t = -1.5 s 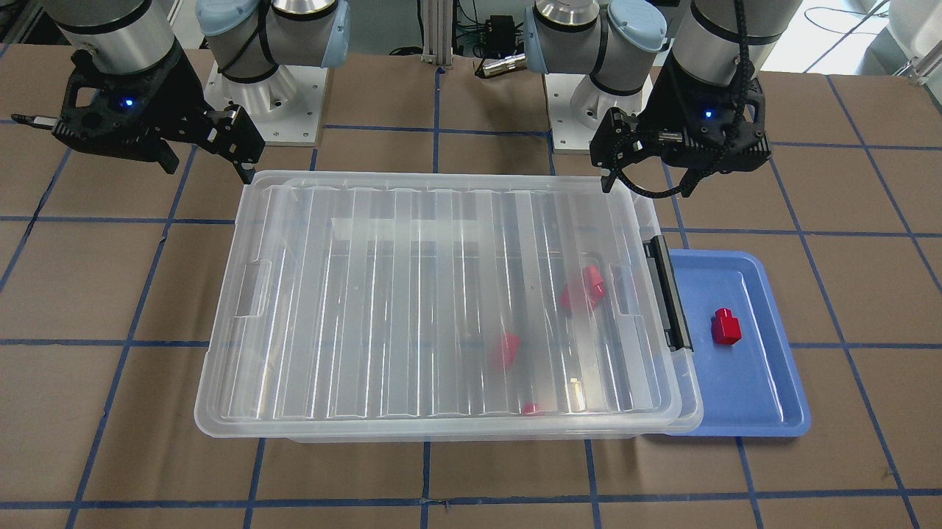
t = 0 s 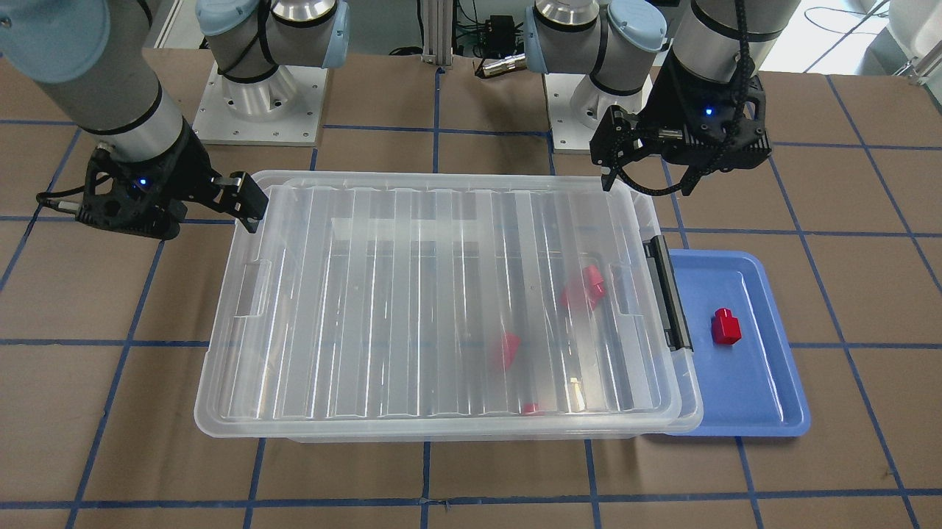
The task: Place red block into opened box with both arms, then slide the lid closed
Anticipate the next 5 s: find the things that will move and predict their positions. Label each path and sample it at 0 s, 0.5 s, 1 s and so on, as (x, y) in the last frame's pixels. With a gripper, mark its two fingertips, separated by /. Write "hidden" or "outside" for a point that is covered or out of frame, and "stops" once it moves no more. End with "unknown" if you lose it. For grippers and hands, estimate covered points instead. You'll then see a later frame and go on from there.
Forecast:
clear plastic lid: (440, 300) (440, 300) (440, 300) (440, 300) (435, 300) (403, 299) (365, 299) (334, 298) (310, 297) (300, 297) (288, 297)
robot's left gripper: (679, 191)/(608, 187) (680, 190)/(608, 186) (679, 189)/(607, 185) (679, 188)/(607, 184) (679, 188)/(607, 184) (679, 191)/(607, 187) (679, 191)/(608, 187) (679, 190)/(607, 186) (679, 189)/(608, 185) (701, 191)/(629, 189) (799, 219)/(736, 223)
robot's right gripper: (256, 231)/(191, 221) (258, 269)/(195, 258) (250, 287)/(188, 276) (246, 292)/(184, 281) (235, 296)/(174, 283) (200, 298)/(138, 285) (156, 297)/(91, 284) (124, 294)/(58, 284) (102, 293)/(34, 284) (93, 292)/(24, 283) (80, 293)/(10, 284)

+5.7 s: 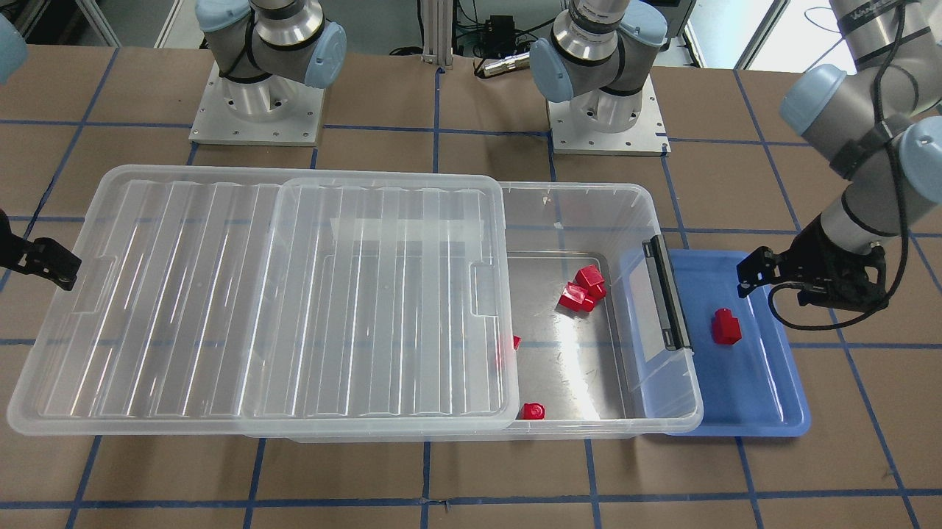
red block: (726, 326) (726, 326) (731, 325) (746, 322) (761, 318) (718, 306) (661, 293) (621, 304) (589, 317) (581, 321) (573, 326)
robot's left gripper: (795, 301)/(740, 294) (762, 314)/(712, 306) (751, 328)/(704, 320) (740, 332)/(719, 329) (760, 322)/(741, 320) (756, 299)/(734, 298) (668, 285)/(645, 285) (622, 296)/(600, 297) (595, 314)/(574, 315) (584, 318)/(564, 319) (579, 327)/(560, 328)
robot's right gripper: (73, 286)/(0, 276) (86, 261)/(8, 251) (137, 243)/(57, 233) (167, 240)/(91, 232) (158, 236)/(80, 227) (156, 229)/(77, 220) (157, 223)/(78, 214) (161, 217)/(82, 209) stops

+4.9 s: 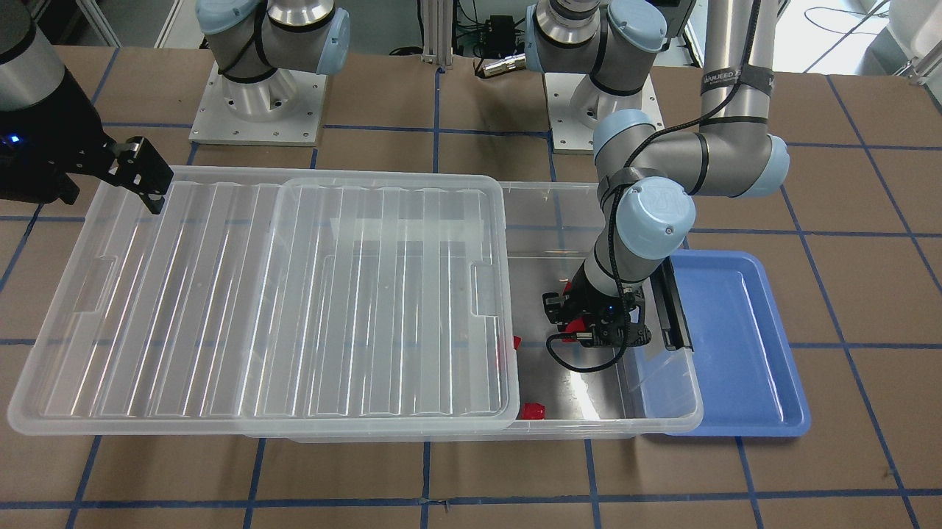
red block: (575, 325) (563, 329) (555, 332) stops
robot's left gripper: (580, 326)/(561, 327) (575, 326)/(554, 327) (611, 327)/(556, 329) (639, 289)/(574, 289) (682, 209)/(610, 210) (686, 208)/(614, 203) (686, 218)/(615, 212) stops
robot's right gripper: (161, 213)/(82, 203) (161, 213)/(82, 203) (161, 213)/(82, 204) (161, 215)/(83, 205) (146, 225)/(68, 214) (73, 238)/outside (16, 277)/outside (28, 295)/outside (50, 289)/outside (61, 287)/outside (70, 284)/(3, 281)

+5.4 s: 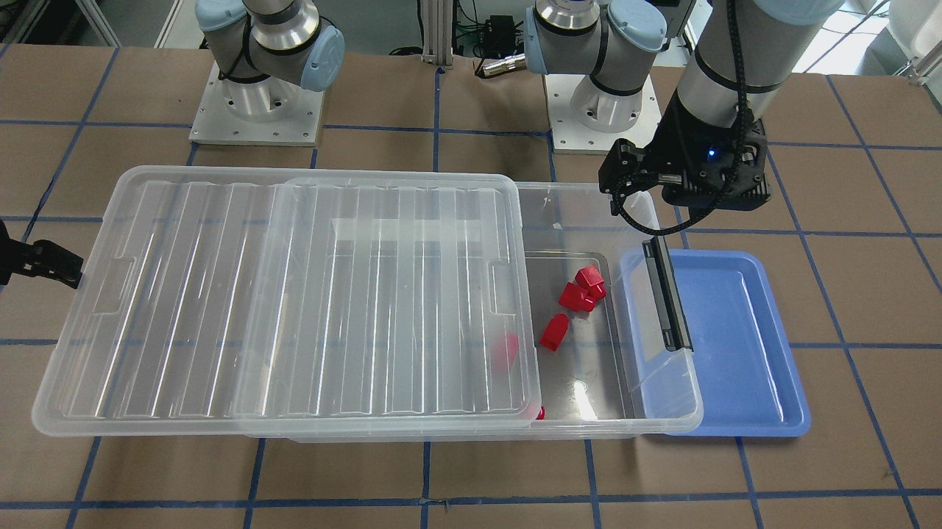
clear plastic lid: (305, 297) (337, 298) (370, 298) (419, 300) (432, 300) (443, 300) (452, 300) stops
robot's right gripper: (83, 285)/(17, 281) (109, 286)/(43, 279) (147, 290)/(83, 280) (198, 293)/(135, 279) (228, 293)/(165, 278) (212, 292)/(146, 277) (214, 244)/(142, 232) (262, 203)/(190, 200) (256, 191)/(183, 185) (246, 191)/(173, 184) (241, 191)/(167, 183)

